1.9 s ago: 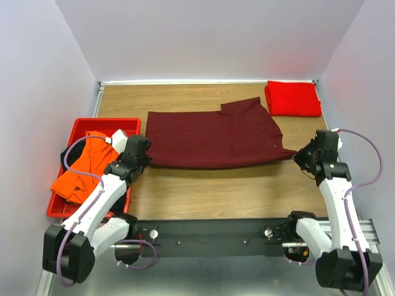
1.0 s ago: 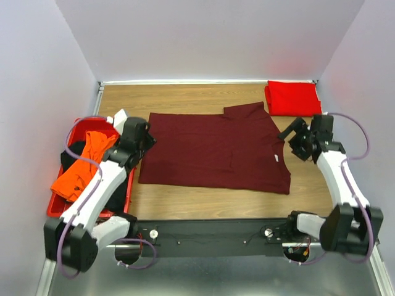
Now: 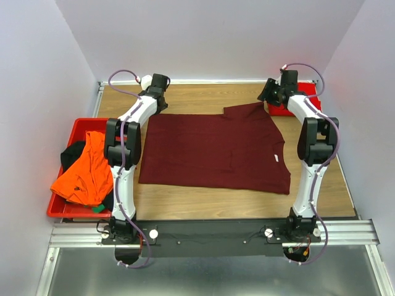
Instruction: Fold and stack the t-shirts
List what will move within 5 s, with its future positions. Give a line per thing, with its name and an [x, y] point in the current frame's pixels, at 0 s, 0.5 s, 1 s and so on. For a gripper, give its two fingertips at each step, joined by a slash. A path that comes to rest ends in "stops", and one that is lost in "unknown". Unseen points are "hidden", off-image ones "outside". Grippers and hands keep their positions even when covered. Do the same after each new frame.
robot's left gripper: [154, 111]/[158, 108] [149, 109]/[153, 106] [150, 111]/[153, 109] [150, 111]/[153, 109] [149, 112]/[153, 110] [150, 113]/[153, 112] [151, 113]/[151, 113] [152, 112]/[152, 112] [153, 111]/[153, 111] [151, 106]/[151, 106] [149, 108]/[149, 108]
robot's right gripper: [258, 99]/[267, 102] [257, 99]/[267, 103] [255, 97]/[265, 100] [255, 97]/[265, 100] [254, 98]/[264, 101] [253, 99]/[264, 101] [253, 101]/[263, 104] [257, 103]/[258, 103] [259, 101]/[259, 101] [263, 96]/[263, 96] [267, 107]/[267, 107]

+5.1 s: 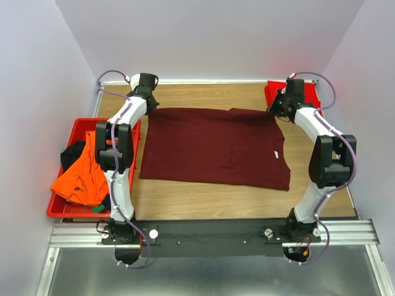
maroon t-shirt: [215, 147] [215, 152] [215, 155] stops
robot's left gripper: [149, 109]/[149, 109] [149, 118]/[149, 118] [146, 123]/[146, 123] [145, 125]/[145, 125] [144, 130]/[144, 130] [145, 135]/[145, 135] [146, 137]/[146, 137] [145, 136]/[147, 135] [153, 132]/[154, 131] [169, 136]/[170, 135] [170, 135]/[171, 135]
robot's right gripper: [268, 110]/[268, 110] [272, 123]/[272, 123] [273, 131]/[273, 131] [273, 135]/[273, 135] [274, 140]/[274, 140] [273, 148]/[273, 148] [272, 152]/[272, 152] [270, 152]/[275, 155] [261, 143]/[267, 146] [242, 134]/[248, 136] [235, 135]/[241, 136]

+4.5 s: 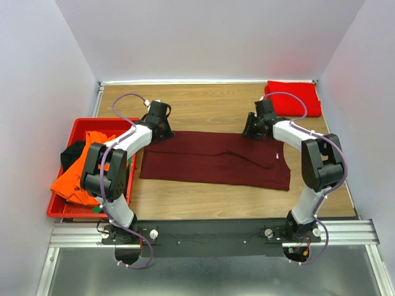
robot's left gripper: [169, 136]/[170, 135] [170, 135]/[171, 135] [170, 135]/[171, 135] [171, 136]/[171, 136] [171, 137]/[171, 137] [172, 138]/[172, 137] [173, 138]/[174, 138] [181, 139]/[184, 139] [202, 142]/[205, 143] [211, 146]/[214, 147] [218, 146]/[220, 147]
robot's right gripper: [243, 135]/[249, 137] [235, 135]/[242, 136] [239, 136]/[239, 136] [239, 141]/[239, 141] [233, 154]/[233, 154] [230, 161]/[230, 161] [231, 165]/[233, 165] [255, 138]/[264, 142] [255, 141]/[265, 144] [259, 144]/[259, 144] [261, 147]/[261, 147]

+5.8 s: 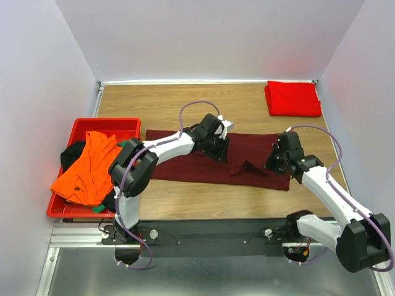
maroon t-shirt: [215, 158] [215, 158] [215, 158] [215, 158] [215, 159] [215, 159] [215, 159] [215, 159] [216, 153] [210, 150] [211, 147]
robot's left gripper: [222, 159]/[226, 162] [226, 172]/[232, 175] [231, 172]/[235, 174] [232, 173]/[232, 173] [228, 168]/[228, 168] [225, 169]/[225, 169] [217, 161]/[219, 162] [196, 162]/[196, 162] [198, 162]/[198, 162] [212, 169]/[212, 169] [234, 160]/[234, 160]
robot's right gripper: [264, 165]/[264, 165] [265, 167]/[265, 167] [265, 167]/[265, 167] [265, 167]/[265, 167] [265, 168]/[265, 168] [263, 174]/[263, 174] [258, 160]/[269, 167] [252, 148]/[263, 154] [247, 135]/[258, 140] [228, 109]/[238, 112] [214, 103]/[226, 105]

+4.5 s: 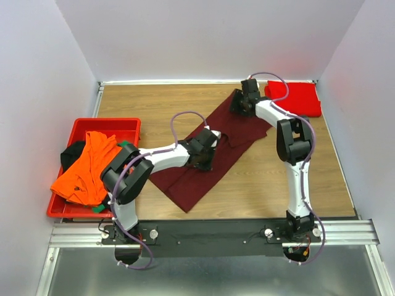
maroon t-shirt: [210, 150] [211, 147] [211, 147] [212, 147] [216, 146] stops
robot's left gripper: [210, 169]/[210, 169] [233, 161]/[233, 161] [210, 149]/[210, 149] [207, 167]/[207, 167] [218, 171]/[218, 171] [217, 152]/[218, 152] [203, 141]/[204, 141] [203, 146]/[203, 146] [201, 154]/[201, 154] [212, 162]/[213, 162] [215, 179]/[218, 180]
robot's right gripper: [229, 110]/[239, 113] [214, 103]/[225, 105] [227, 101]/[242, 104] [229, 112]/[243, 114] [219, 106]/[233, 106] [221, 101]/[237, 101] [234, 133]/[245, 135] [230, 168]/[239, 169] [215, 188]/[221, 187] [231, 192]/[237, 192] [238, 195]/[244, 195]

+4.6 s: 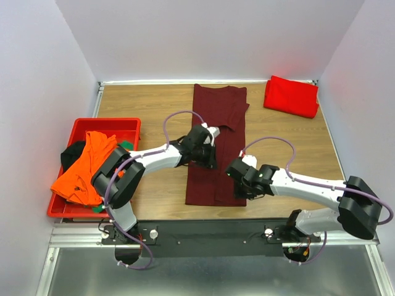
robot's left gripper: [216, 167]/[217, 167] [215, 179]/[218, 180] [215, 179]/[218, 180] [214, 179]/[217, 180] [214, 180]/[216, 180] [213, 180]/[216, 181] [214, 180]/[216, 181] [214, 180]/[217, 181] [214, 180]/[217, 181] [209, 174]/[214, 176] [185, 190]/[189, 190]
robot's right gripper: [235, 195]/[241, 195] [238, 195]/[244, 196] [241, 197]/[242, 198] [242, 198]/[242, 198] [238, 199]/[246, 200] [241, 199]/[241, 199] [244, 202]/[246, 202] [247, 203]/[247, 203] [250, 205]/[250, 205] [244, 197]/[254, 199] [246, 198]/[254, 200]

